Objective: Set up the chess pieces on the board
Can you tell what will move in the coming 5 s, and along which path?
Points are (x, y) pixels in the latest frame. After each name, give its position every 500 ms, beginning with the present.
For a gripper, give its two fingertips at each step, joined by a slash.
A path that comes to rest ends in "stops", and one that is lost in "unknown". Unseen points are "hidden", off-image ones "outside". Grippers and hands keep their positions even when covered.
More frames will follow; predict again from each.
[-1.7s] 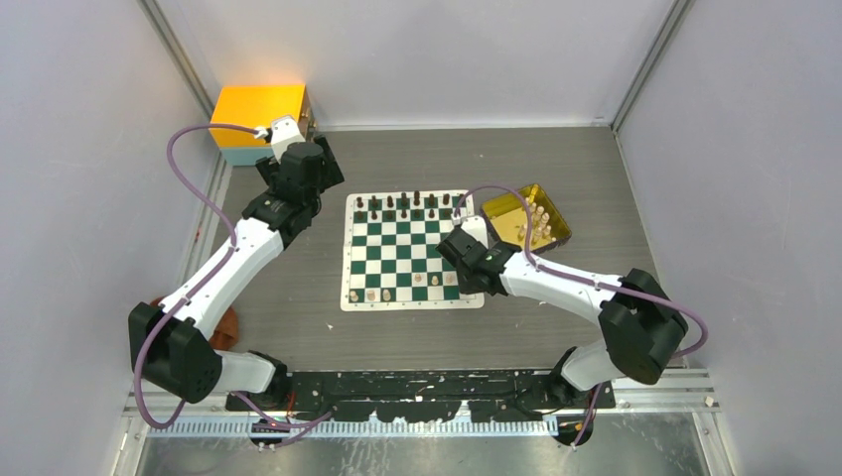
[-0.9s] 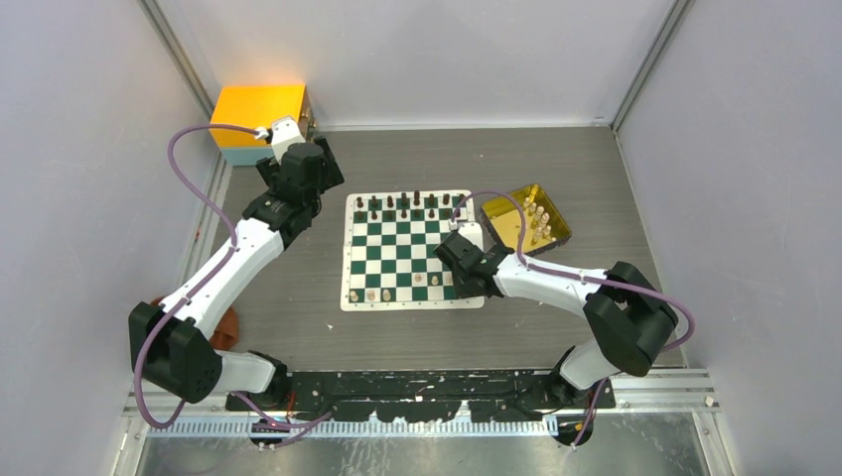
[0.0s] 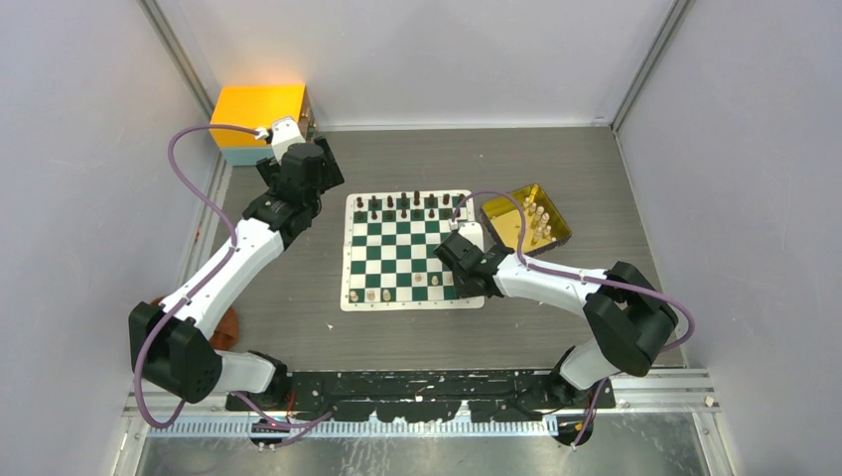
right gripper: (458, 279)/(470, 276) (456, 279)/(472, 276) (453, 268)/(469, 266) (469, 243)/(485, 241) (509, 220)/(524, 218) (513, 225)/(529, 225) (514, 228)/(530, 228) (517, 230)/(528, 230) (518, 223)/(528, 223) (514, 216)/(524, 216) (472, 239)/(483, 238)

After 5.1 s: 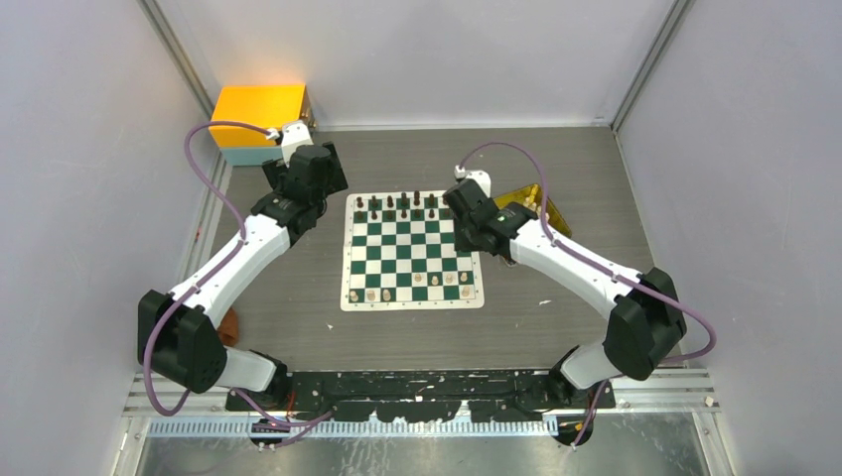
right gripper: (463, 245)/(474, 243) (450, 272)/(460, 270) (447, 282)/(458, 279) (446, 287)/(457, 285) stops

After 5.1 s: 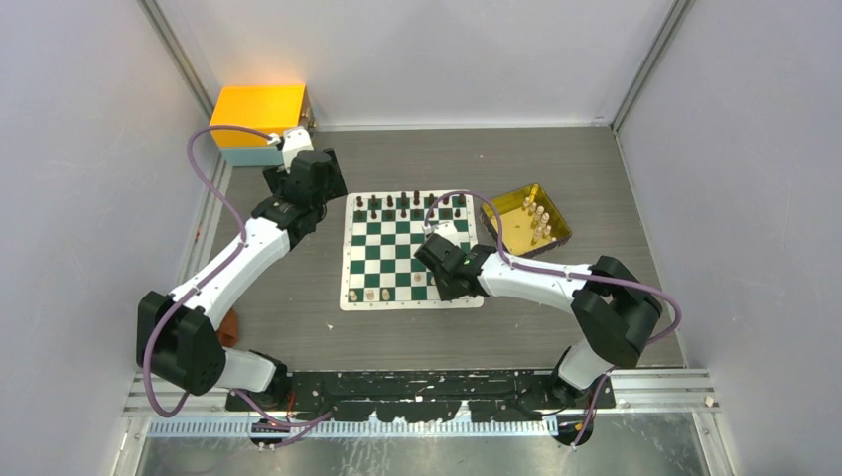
right gripper: (445, 289)/(455, 287) (443, 289)/(457, 287) (442, 289)/(458, 287) (441, 279)/(457, 277) (440, 269)/(456, 266) (448, 255)/(464, 253) (504, 225)/(519, 224) (524, 219)/(540, 220) (526, 222)/(542, 224) stops

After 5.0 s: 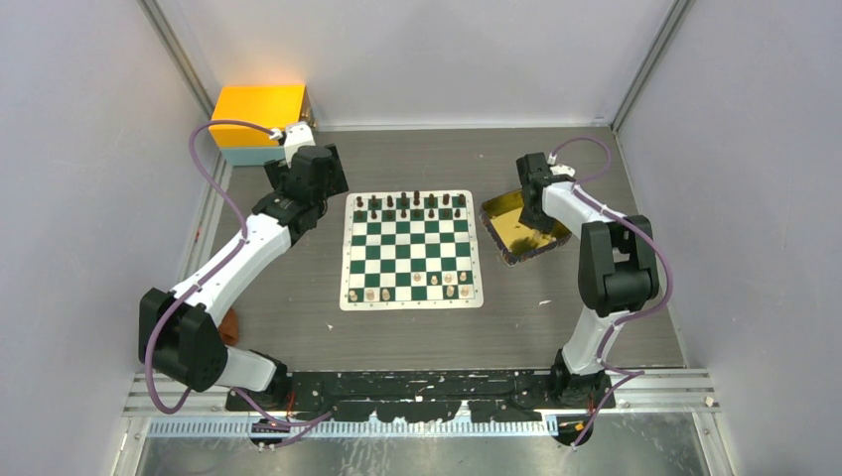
right gripper: (528, 226)/(542, 229) (529, 227)/(541, 230) (530, 227)/(540, 229) (530, 230)/(540, 232) (533, 233)/(543, 235) (526, 226)/(537, 228) (499, 224)/(509, 224) (454, 251)/(465, 249) (431, 272)/(442, 270) (430, 286)/(441, 283) (430, 291)/(440, 289)

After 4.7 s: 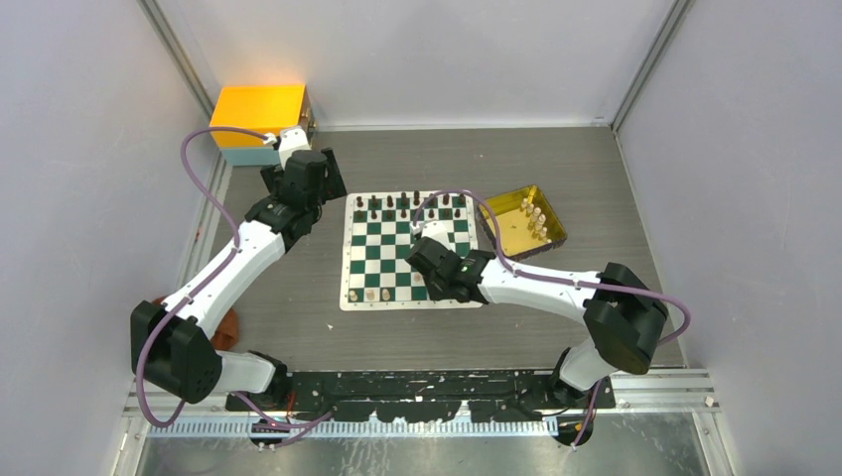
right gripper: (430, 291)/(441, 288) (429, 292)/(440, 289) (429, 293)/(440, 291) (428, 294)/(441, 291) (427, 294)/(442, 292) (427, 293)/(443, 290) (429, 289)/(445, 287) (457, 255)/(472, 253) (489, 221)/(505, 220) (523, 214)/(539, 214) (532, 214)/(548, 216)

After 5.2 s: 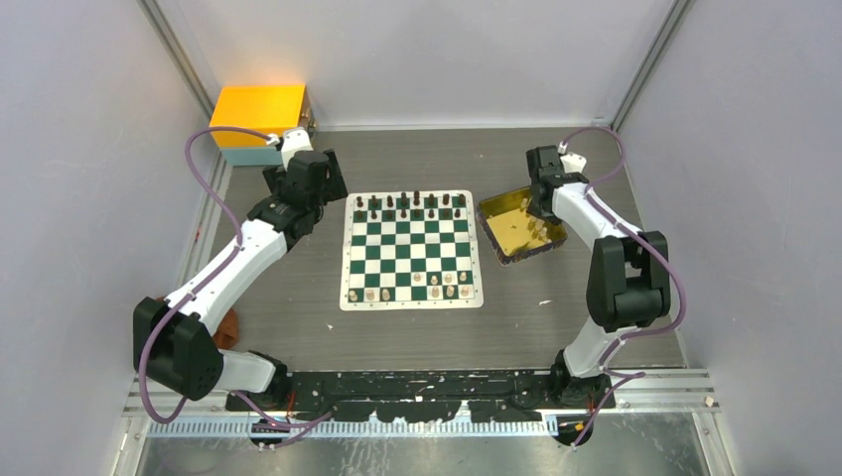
right gripper: (533, 216)/(549, 218) (533, 215)/(548, 218) (533, 214)/(547, 218) (534, 214)/(546, 218) (535, 214)/(546, 218) (536, 211)/(546, 215) (537, 204)/(547, 208) (506, 208)/(517, 209) (439, 238)/(449, 237) (410, 265)/(421, 263) (410, 284)/(421, 281)

